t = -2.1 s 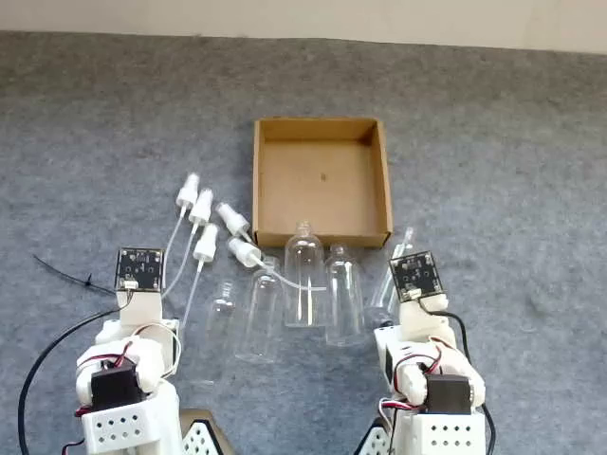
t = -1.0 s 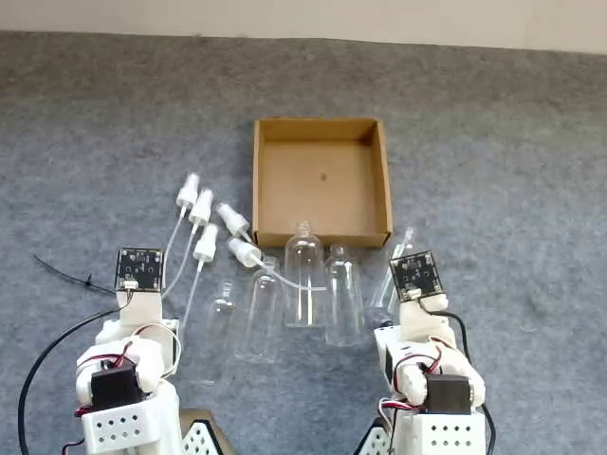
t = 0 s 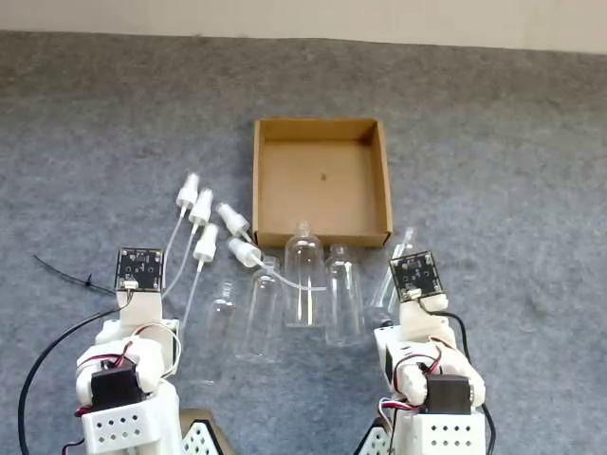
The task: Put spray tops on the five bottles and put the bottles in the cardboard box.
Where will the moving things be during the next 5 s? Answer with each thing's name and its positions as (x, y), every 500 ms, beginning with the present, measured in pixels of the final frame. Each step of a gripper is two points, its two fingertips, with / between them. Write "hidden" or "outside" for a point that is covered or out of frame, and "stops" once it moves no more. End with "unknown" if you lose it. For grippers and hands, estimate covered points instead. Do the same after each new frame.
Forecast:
clear plastic bottle: (393, 277) (393, 277) (393, 275) (394, 273) (395, 271) (401, 266) (426, 268) hidden (431, 287) (430, 290) hidden
right gripper: (396, 293)/(406, 291) (396, 293)/(406, 291) (396, 294)/(406, 292) (395, 296)/(406, 294) (395, 298)/(406, 296) (407, 298)/(418, 296) (424, 273)/(441, 272) (406, 261)/(437, 261) (416, 267)/(453, 268) (415, 285)/(455, 286) (445, 294)/(484, 296)

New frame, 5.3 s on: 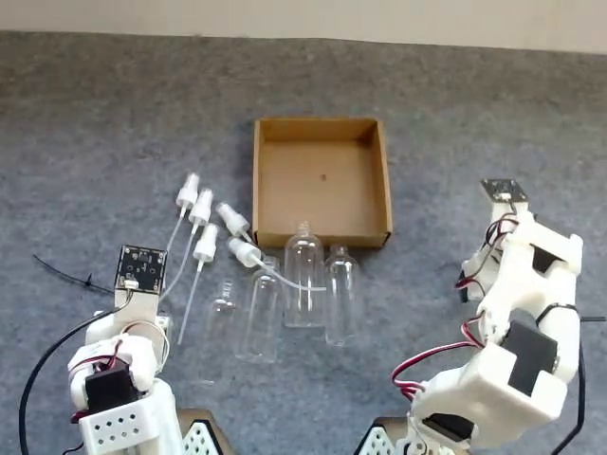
clear plastic bottle: hidden hidden hidden hidden hidden hidden hidden (446, 289) (440, 306) stops
left gripper: (138, 281)/(147, 282) (138, 281)/(147, 282) (138, 281)/(147, 282) (138, 281)/(147, 282) (138, 281)/(147, 282) (137, 280)/(145, 281) (127, 277)/(137, 280) (124, 245)/(141, 253) (151, 191)/(176, 204) (164, 191)/(189, 203) (182, 191)/(199, 198)
right gripper: (464, 299)/(501, 301) (456, 279)/(499, 279) (458, 270)/(501, 269) (458, 278)/(501, 276) (458, 290)/(500, 287) (454, 295)/(495, 290) (434, 274)/(476, 268) (418, 272)/(461, 266) (412, 290)/(454, 283) stops

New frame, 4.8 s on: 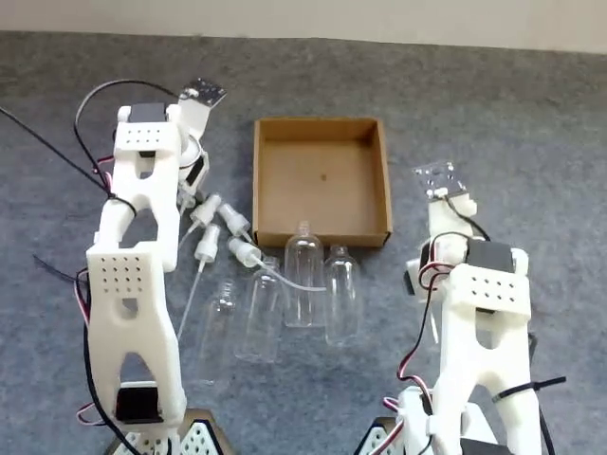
clear plastic bottle: (440, 306) (431, 283) (381, 244) (343, 236) (338, 242) (339, 243) (339, 244) (340, 247) stops
white spray top with tube: (180, 209) (148, 184) (150, 156) (258, 101) (339, 76) (359, 91) (347, 139) (327, 204) (329, 206) (334, 210) (336, 208)
left gripper: (173, 191)/(197, 202) (148, 156)/(166, 161) (143, 118)/(170, 120) (248, 62)/(289, 67) (331, 37)/(374, 47) (350, 53)/(392, 67) (335, 103)/(374, 117) (309, 170)/(345, 182) (307, 158)/(342, 172) (289, 146)/(322, 158) (306, 155)/(338, 167)
right gripper: (412, 292)/(454, 283) (401, 277)/(443, 263) (353, 236)/(396, 221) (314, 225)/(360, 207) (307, 230)/(354, 209) (307, 231)/(354, 209) (308, 234)/(353, 212) stops

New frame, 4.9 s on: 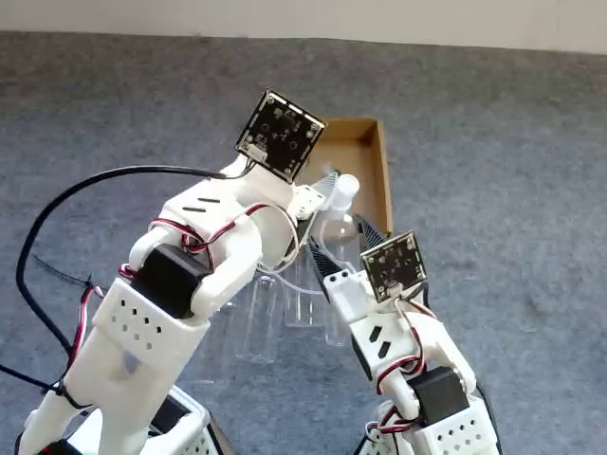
clear plastic bottle: (339, 249) (339, 249) (337, 252) (337, 242) (313, 207) (272, 185) (255, 196) (270, 169) (288, 136) (289, 124) (287, 125)
white spray top with tube: (337, 209) (333, 208) (331, 210) (333, 201) (314, 152) (270, 127) (245, 144) (268, 120) (295, 90) (294, 84) (288, 89)
left gripper: (305, 161)/(337, 173) (309, 129)/(341, 144) (307, 154)/(337, 168) (237, 131)/(274, 145) (186, 179)/(221, 188) (209, 232)/(244, 242) (224, 239)/(258, 251) (222, 238)/(257, 250) (216, 237)/(251, 248) (203, 231)/(237, 240) (200, 230)/(234, 238)
right gripper: (309, 238)/(355, 215) (308, 237)/(355, 215) (307, 240)/(352, 218) (308, 229)/(354, 208) (289, 192)/(336, 177) (249, 176)/(295, 162) (228, 193)/(274, 177) (245, 165)/(290, 151) (266, 129)/(308, 118) (268, 113)/(307, 107) (268, 115)/(306, 107)

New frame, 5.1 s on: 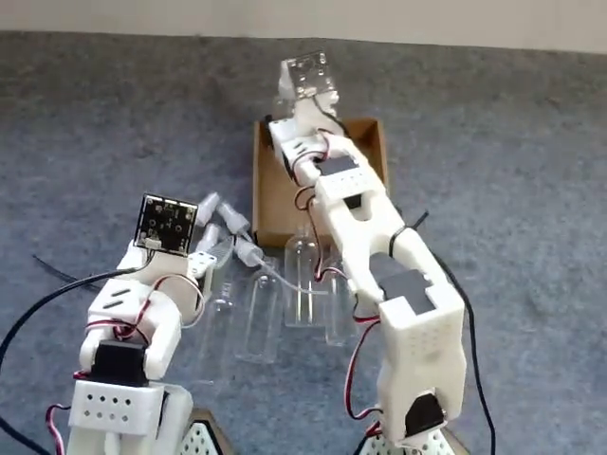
clear plastic bottle: (286, 126) hidden hidden hidden hidden hidden (279, 136) stops
white spray top with tube: (286, 90) (277, 98) (278, 99) (277, 106) hidden (278, 106) stops
clear plastic bottle: (343, 298) (343, 298) (343, 298) (343, 298) (343, 298) (343, 298) (343, 298) (343, 298) (342, 298) (344, 298) (359, 301)
right gripper: (267, 117)/(305, 107) (258, 120)/(296, 111) (258, 121)/(301, 111) (255, 124)/(309, 113) (256, 128)/(309, 117) (261, 139)/(311, 127) (281, 177)/(328, 162) (308, 244)/(352, 226) (318, 281)/(359, 266) (330, 312)/(368, 299) (347, 320)/(384, 305)

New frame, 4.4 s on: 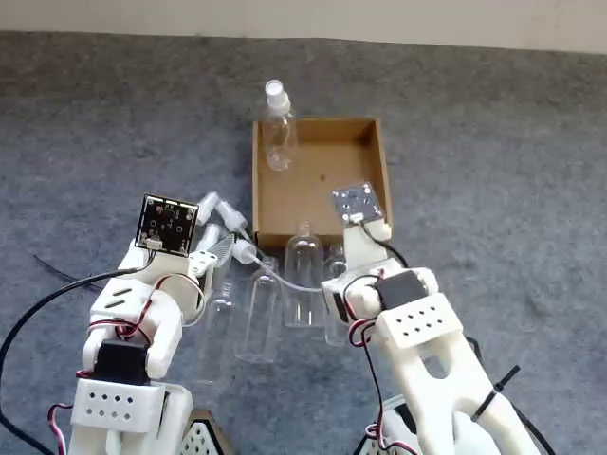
clear plastic bottle: (341, 298) (356, 301) (371, 303) (408, 322) (496, 296) (507, 286) hidden hidden hidden hidden (483, 241)
left gripper: (201, 227)/(235, 234) (201, 227)/(235, 234) (201, 227)/(235, 234) (201, 227)/(235, 234) (201, 227)/(235, 234) (201, 227)/(235, 234) (201, 227)/(235, 234) (201, 227)/(235, 234) (201, 227)/(234, 234) (186, 224)/(222, 230) (134, 206)/(180, 210)
right gripper: (326, 311)/(365, 298) (344, 318)/(381, 303) (361, 325)/(397, 309) (402, 343)/(437, 329) (477, 316)/(517, 312) (487, 301)/(525, 299) (484, 289)/(524, 287) (481, 276)/(522, 276) (476, 281)/(516, 280) (470, 274)/(511, 272) (451, 234)/(496, 226)

